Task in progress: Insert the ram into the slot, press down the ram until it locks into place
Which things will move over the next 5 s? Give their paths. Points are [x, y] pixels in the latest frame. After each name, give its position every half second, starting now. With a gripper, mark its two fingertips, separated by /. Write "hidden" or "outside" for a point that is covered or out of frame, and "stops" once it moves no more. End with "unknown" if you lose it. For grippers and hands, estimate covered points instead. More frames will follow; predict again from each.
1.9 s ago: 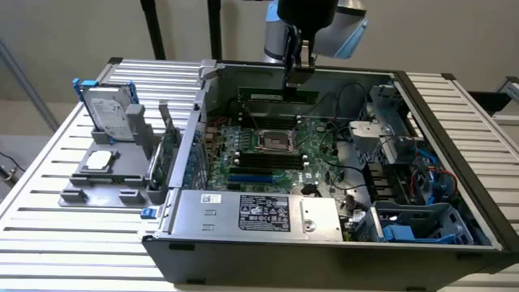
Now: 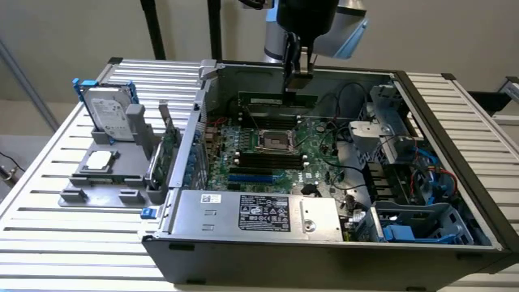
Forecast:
green RAM stick: [277, 101] [277, 105] [276, 109] [276, 113] [276, 116] [275, 120] [275, 124] [275, 127] [274, 131] [275, 134] [276, 138]
black robot gripper: [289, 101]/[289, 97] [288, 105]/[288, 101] [287, 109]/[287, 105] [286, 113]/[286, 109] [285, 117]/[285, 113] [285, 121]/[285, 117] [285, 125]/[285, 121] [284, 128]/[284, 124] [284, 132]/[284, 128] [284, 135]/[284, 131] [286, 138]/[286, 134]

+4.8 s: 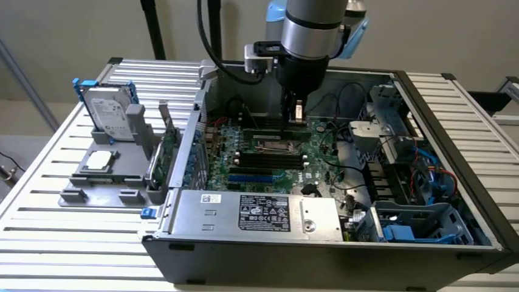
green RAM stick: [277, 136] [276, 140] [275, 143] [275, 146] [274, 148] [274, 151] [273, 152] stops
black robot gripper: [286, 137]/[286, 133] [286, 141]/[286, 136] [285, 144]/[285, 140] [285, 147]/[285, 143] [284, 149]/[284, 145] [283, 152]/[283, 147] [282, 153]/[282, 149] stops

